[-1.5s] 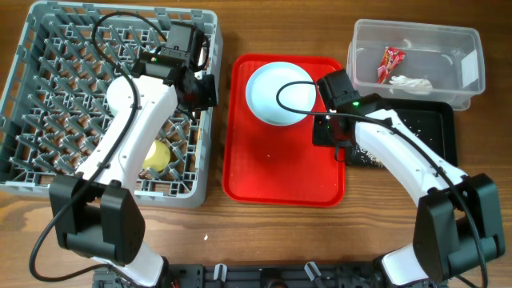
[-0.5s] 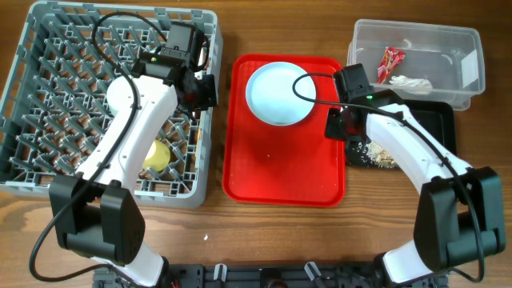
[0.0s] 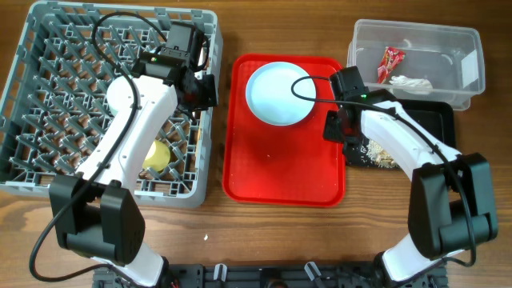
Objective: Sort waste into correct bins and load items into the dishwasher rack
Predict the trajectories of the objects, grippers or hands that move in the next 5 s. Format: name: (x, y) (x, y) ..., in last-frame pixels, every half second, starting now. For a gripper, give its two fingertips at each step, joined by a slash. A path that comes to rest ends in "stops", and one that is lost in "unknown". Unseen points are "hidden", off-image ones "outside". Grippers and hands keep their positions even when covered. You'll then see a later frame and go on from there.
light blue plate: (281, 94) (281, 94) (281, 94) (281, 94) (281, 94) (281, 94) (281, 94) (276, 97) (269, 101) stops
robot's left gripper: (205, 101)/(205, 101) (205, 101)/(205, 101) (201, 102)/(210, 101) (222, 89)/(250, 91) (259, 53)/(296, 60) (297, 95)/(323, 110) (295, 109)/(318, 125) (300, 119)/(303, 122) (298, 122)/(298, 122) (299, 112)/(299, 112) (300, 106)/(313, 117)
robot's right gripper: (340, 136)/(341, 136) (348, 135)/(348, 135) (333, 130)/(342, 131) (378, 111)/(404, 123) (417, 113)/(447, 138) (414, 112)/(444, 137) stops

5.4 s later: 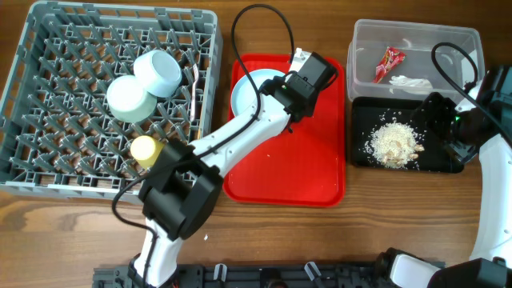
light blue plate: (266, 101) (266, 102) (268, 104) (262, 105) (260, 105) (260, 105) (259, 102) (257, 102) (250, 98) (251, 90) (244, 73)
robot's left gripper: (283, 89)/(306, 96) (285, 104)/(305, 110) (300, 119)/(300, 119) (290, 119)/(290, 119) (298, 121)/(298, 121) (287, 119)/(292, 126) (275, 120)/(281, 128) (274, 123)/(279, 129) (273, 121)/(273, 121) (280, 110)/(280, 110) (275, 93)/(275, 93)

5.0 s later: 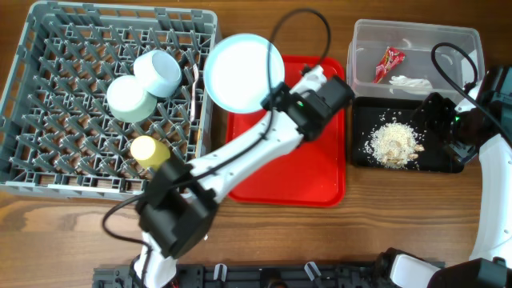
light blue plate: (244, 73) (229, 63) (214, 53) (203, 65) (191, 78) (199, 94) stops
robot's left gripper: (275, 93)/(275, 93) (253, 75)/(253, 75) (244, 60)/(244, 60) (229, 52)/(229, 52) (199, 43)/(199, 43) (179, 48)/(179, 48) (168, 69)/(169, 68) (123, 94)/(158, 83) (129, 116)/(170, 104) (131, 142)/(175, 137) (128, 156)/(173, 152)
robot's right gripper: (412, 114)/(442, 140) (412, 115)/(441, 140) (412, 115)/(441, 140) (412, 116)/(441, 141) (412, 116)/(441, 141) (412, 116)/(441, 141) (402, 115)/(433, 137) (341, 78)/(379, 83) (341, 109)/(381, 113) (360, 141)/(403, 142) (359, 143)/(402, 145)

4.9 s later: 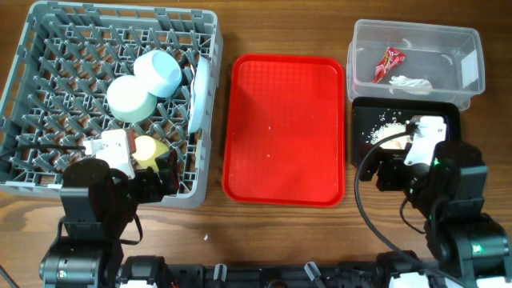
robot's left gripper: (128, 156)/(173, 152) (128, 156)/(173, 152) (128, 157)/(173, 152) (128, 157)/(173, 153) (128, 157)/(173, 153) (128, 157)/(173, 153) (128, 157)/(173, 153) (128, 161)/(171, 159) (128, 145)/(171, 146) (136, 152)/(177, 152) (136, 152)/(177, 152)
robot's right gripper: (360, 144)/(404, 145) (357, 144)/(400, 146) (372, 134)/(419, 129) (363, 144)/(408, 135) (352, 151)/(395, 143) stops

